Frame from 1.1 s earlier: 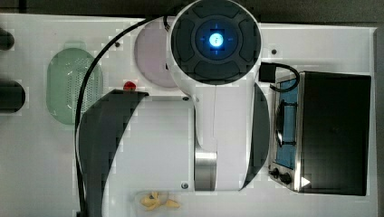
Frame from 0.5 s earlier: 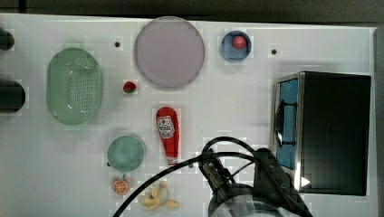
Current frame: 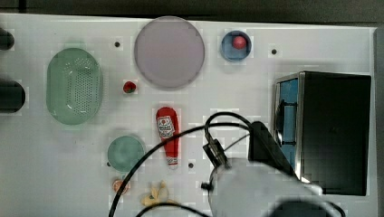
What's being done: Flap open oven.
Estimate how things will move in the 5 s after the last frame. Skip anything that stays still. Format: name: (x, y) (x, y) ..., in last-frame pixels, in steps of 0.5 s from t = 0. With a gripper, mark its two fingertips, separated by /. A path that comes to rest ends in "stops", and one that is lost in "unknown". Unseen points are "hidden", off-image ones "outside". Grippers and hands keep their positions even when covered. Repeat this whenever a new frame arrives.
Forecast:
blue oven door with black handle: (287, 123) (287, 123) (287, 123) (287, 123) (287, 123) (286, 123) (281, 123) (266, 122) (254, 121) stops
gripper: (228, 176)/(219, 162) (248, 156)/(238, 146) (292, 132)/(281, 128) (304, 137)/(294, 135) (295, 134)/(286, 134) (300, 132)/(290, 132) (281, 126)/(271, 127) (258, 120)/(248, 121) (235, 126)/(227, 128) (233, 125)/(225, 126) (219, 116)/(210, 113)

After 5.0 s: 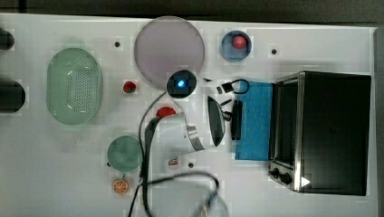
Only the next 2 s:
gripper: (220, 117)/(212, 114) (217, 92)/(207, 83) (236, 112)/(225, 99) (219, 113)/(210, 102) (214, 111)/(206, 100)

